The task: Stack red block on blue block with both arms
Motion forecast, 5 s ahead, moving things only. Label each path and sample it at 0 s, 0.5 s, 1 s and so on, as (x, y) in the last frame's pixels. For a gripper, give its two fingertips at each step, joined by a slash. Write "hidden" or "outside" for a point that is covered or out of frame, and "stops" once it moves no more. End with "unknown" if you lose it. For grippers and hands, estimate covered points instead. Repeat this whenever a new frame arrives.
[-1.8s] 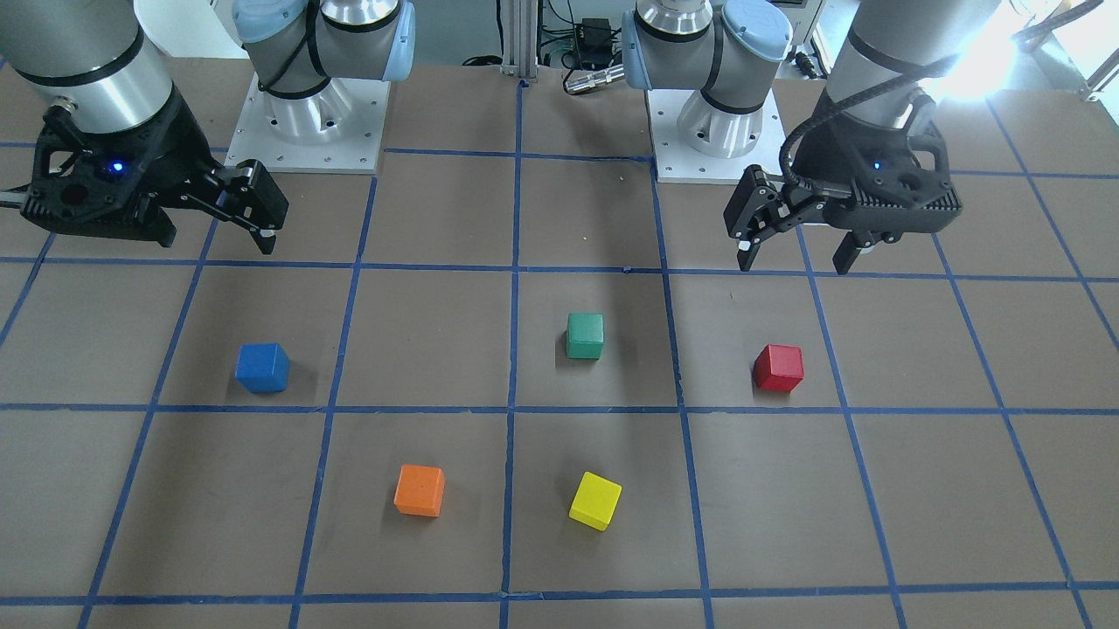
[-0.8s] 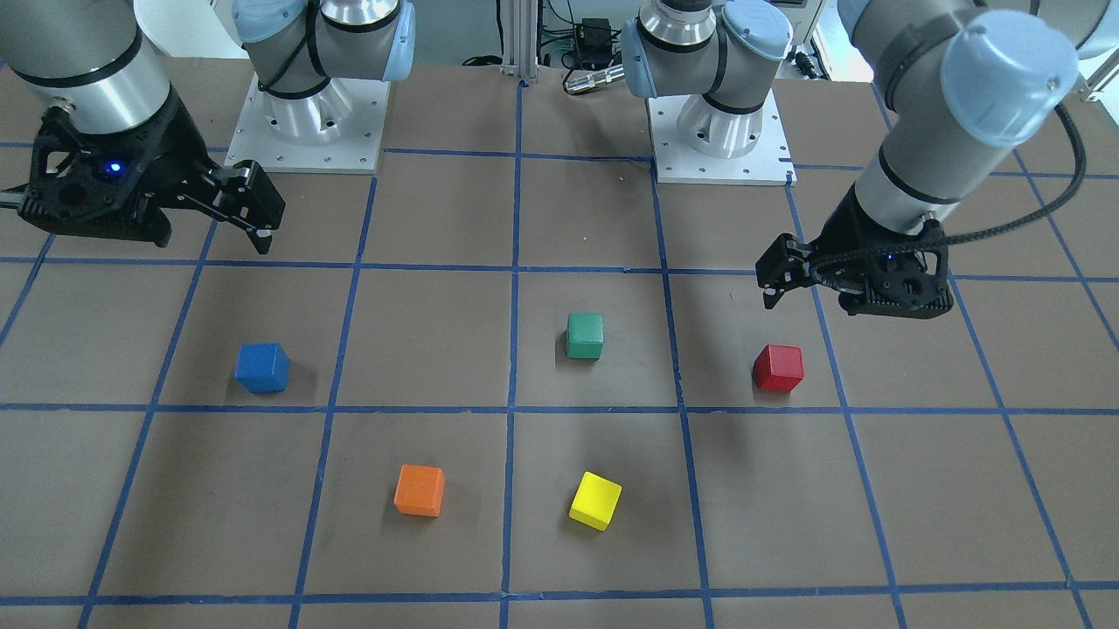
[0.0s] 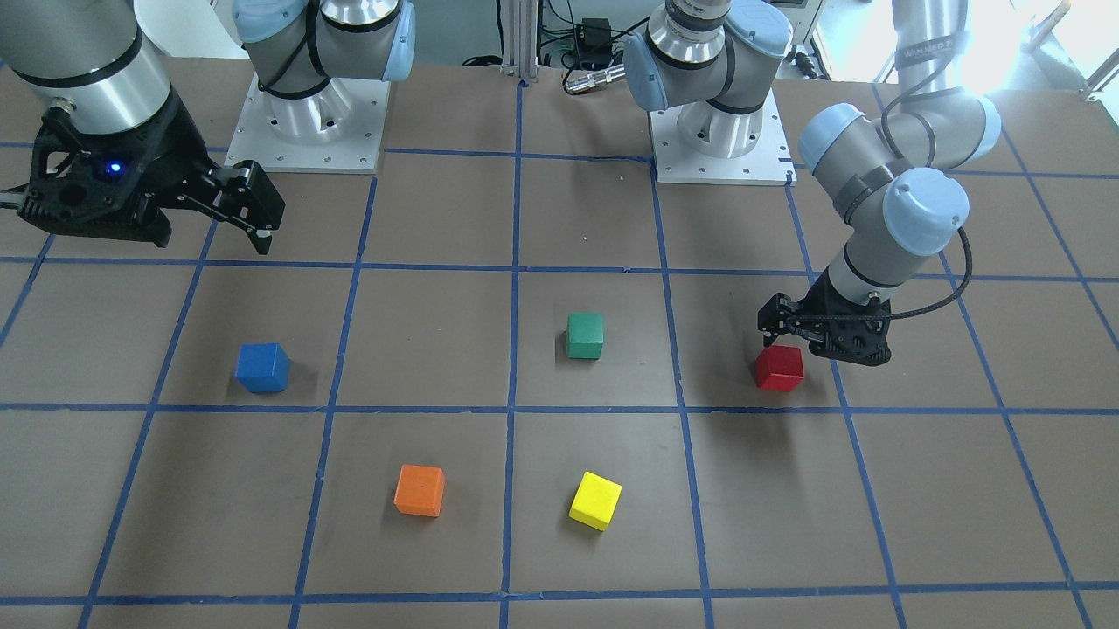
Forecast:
red block: (778, 367) (782, 372) (777, 378) (697, 385) (613, 378) (529, 368) (448, 358) stops
robot's left gripper: (829, 353)/(770, 343) (817, 361)/(762, 352) (800, 372)/(765, 369) (733, 379)/(694, 377) (567, 361)/(527, 357) (493, 352)/(455, 347) (473, 354)/(436, 349) (485, 354)/(426, 347) (574, 368)/(503, 366) (711, 327)/(633, 328) (789, 273)/(708, 274)
robot's right gripper: (263, 247)/(171, 240) (264, 247)/(171, 240) (264, 246)/(172, 239) (264, 246)/(172, 239) (264, 245)/(172, 238) (264, 245)/(172, 238) (264, 245)/(171, 238) (263, 245)/(171, 238) (283, 245)/(194, 236) (390, 283)/(311, 272) (455, 321)/(381, 317)

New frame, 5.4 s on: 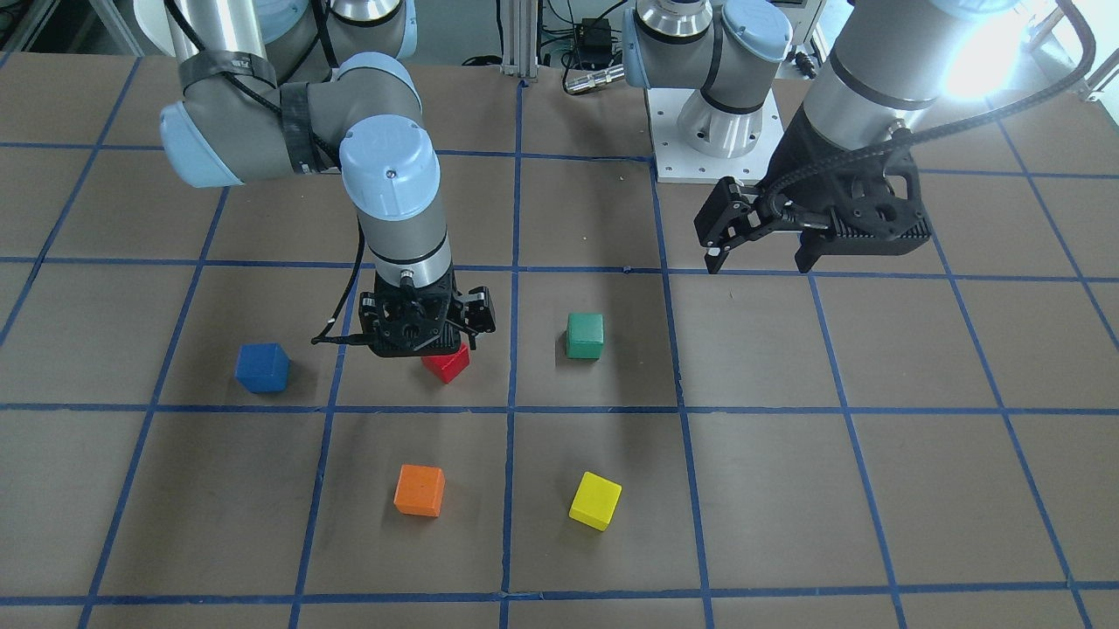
red block: (444, 355) (444, 355) (444, 355) (423, 350) (356, 339) (308, 346) (261, 353) (250, 354) stops
robot's right gripper: (469, 342)/(401, 345) (482, 348)/(421, 365) (475, 344)/(426, 364) (452, 351)/(417, 364) (353, 333)/(312, 336) (273, 340)/(232, 338) (271, 359)/(230, 358) (266, 363)/(225, 361) (268, 360)/(227, 358) (270, 359)/(228, 357) (276, 358)/(212, 355)

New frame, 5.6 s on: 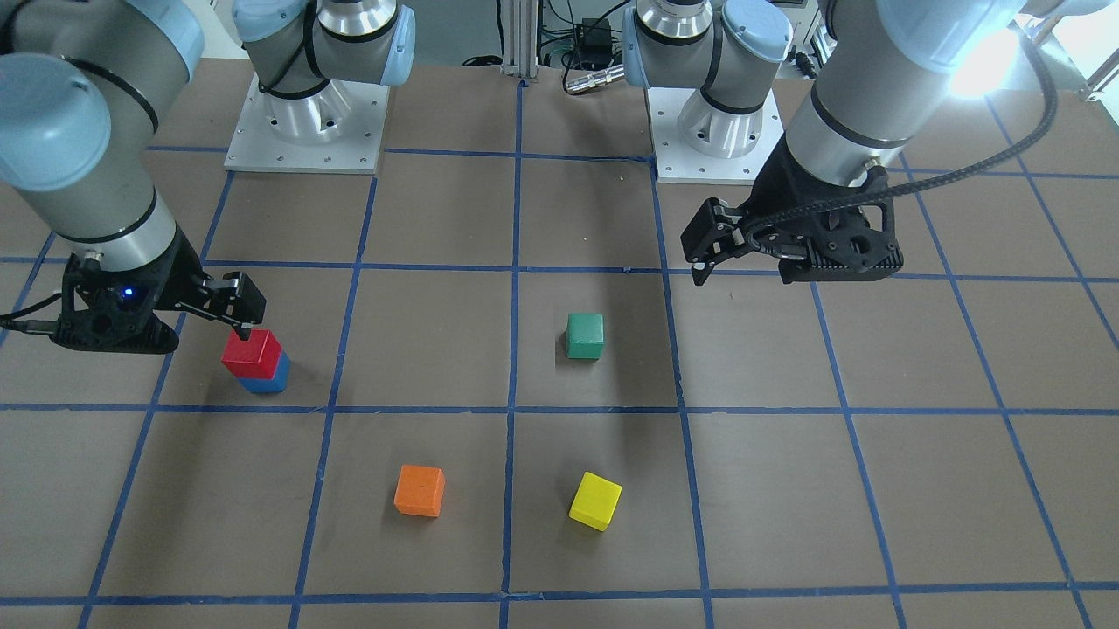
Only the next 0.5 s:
robot's left gripper: (778, 276)/(699, 278) (762, 261)/(681, 260)
robot's right gripper: (247, 335)/(163, 332) (309, 255)/(217, 250)

